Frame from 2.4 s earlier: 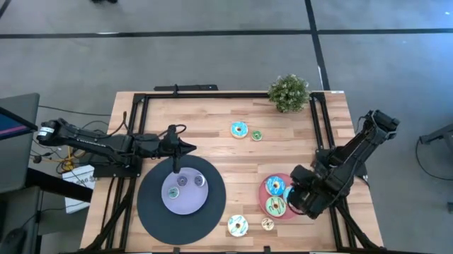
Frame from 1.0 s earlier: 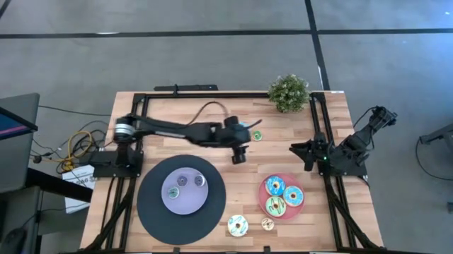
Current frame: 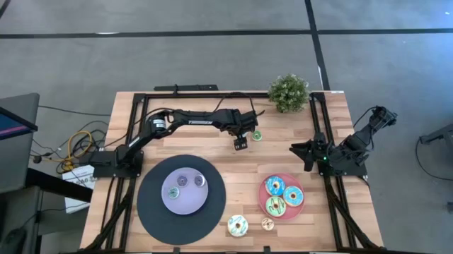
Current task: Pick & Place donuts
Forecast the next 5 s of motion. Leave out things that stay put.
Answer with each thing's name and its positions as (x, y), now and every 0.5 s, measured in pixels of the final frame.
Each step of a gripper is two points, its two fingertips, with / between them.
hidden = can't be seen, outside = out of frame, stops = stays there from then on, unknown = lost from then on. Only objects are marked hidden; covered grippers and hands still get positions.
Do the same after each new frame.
robot's left gripper: (239, 129)/(242, 140) (240, 134)/(240, 134) (260, 152)/(260, 152) (281, 191)/(281, 191) (281, 186)/(281, 187) (278, 188)/(277, 192) (278, 186)/(276, 194) (278, 185)/(275, 195) (271, 173)/(270, 180) (245, 171)/(244, 171) (222, 159)/(222, 160)

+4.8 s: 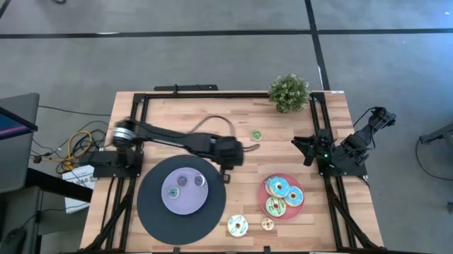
small green donut: (257, 135) (257, 135) (257, 135) hidden hidden hidden (224, 157) (206, 174) (189, 190) (185, 193) (185, 193)
robot's left gripper: (236, 165)/(236, 165) (209, 158)/(209, 158) (194, 149)/(194, 150) stops
robot's right gripper: (292, 141)/(293, 138) (290, 137)/(292, 133) (264, 132)/(273, 124) (254, 141)/(264, 134) (251, 141)/(261, 135) (252, 139)/(259, 135) (239, 145)/(243, 141) (201, 183)/(202, 175) (186, 199)/(187, 191) (186, 199)/(187, 187) (202, 186)/(204, 174)

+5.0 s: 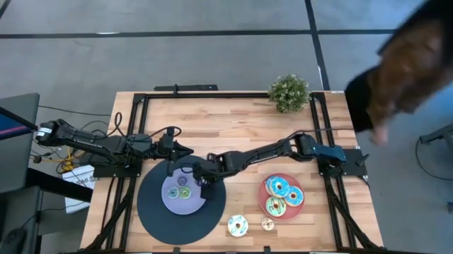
robot's right gripper: (202, 186)/(204, 174) (201, 187)/(203, 174) (202, 187)/(204, 177) (201, 183)/(202, 177) (198, 177)/(199, 172) (197, 174)/(198, 169) (230, 172)/(231, 166) (246, 194)/(248, 187) (239, 224)/(238, 208) (238, 225)/(236, 209) (237, 227)/(236, 216)

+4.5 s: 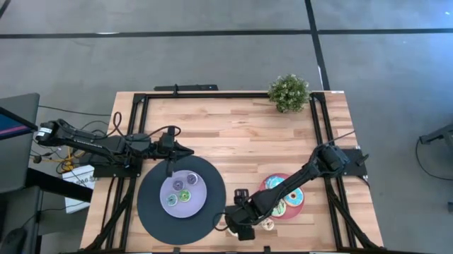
large blue donut with sprinkles: (279, 187) (279, 187) hidden (279, 187) (278, 184) (276, 180) stops
large white donut with blue drizzle: (238, 225) (238, 225) (245, 221) (277, 214) (283, 208) (281, 203) (278, 199) (277, 199) stops
robot's right gripper: (238, 225)/(236, 209) (237, 227)/(236, 216) (241, 221)/(240, 216) (280, 211)/(282, 207) (288, 205)/(290, 202) (282, 197)/(284, 194) (278, 196)/(281, 194) (276, 195)/(280, 191) (276, 199)/(282, 192) (280, 194)/(287, 188) (286, 199)/(293, 193)

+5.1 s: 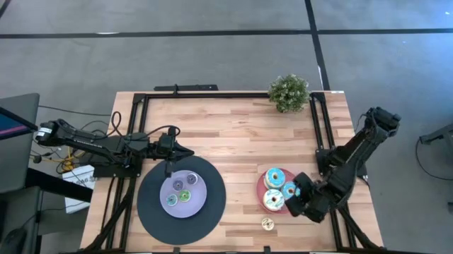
small cream donut with brown drizzle: (268, 224) (268, 224) (268, 224) (268, 224) (268, 224) (268, 224) (267, 224) (263, 224) (239, 212) (203, 194) (198, 193)
robot's right gripper: (290, 203)/(297, 198) (296, 226)/(305, 223) (271, 229)/(280, 225) (265, 229)/(276, 225) (263, 229)/(276, 224) (261, 226)/(273, 221) (264, 226)/(273, 223) (263, 228)/(270, 224) (237, 210)/(241, 203) (201, 196)/(203, 189) (195, 196)/(198, 188)

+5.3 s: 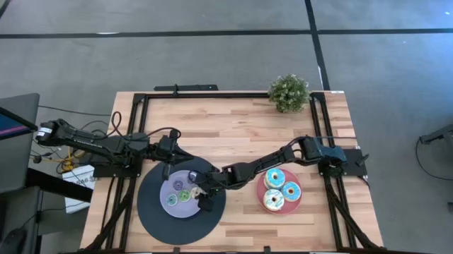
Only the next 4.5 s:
robot's left gripper: (194, 157)/(194, 157) (194, 157)/(194, 157) (196, 150)/(196, 150) (198, 143)/(198, 143) (196, 141)/(196, 141) (196, 141)/(196, 141) (196, 139)/(196, 139) (186, 141)/(186, 141) (176, 141)/(176, 141) (178, 148)/(178, 148)
robot's right gripper: (196, 197)/(199, 187) (216, 185)/(218, 173) (263, 161)/(263, 160) (270, 149)/(270, 149) (283, 150)/(283, 150) stops

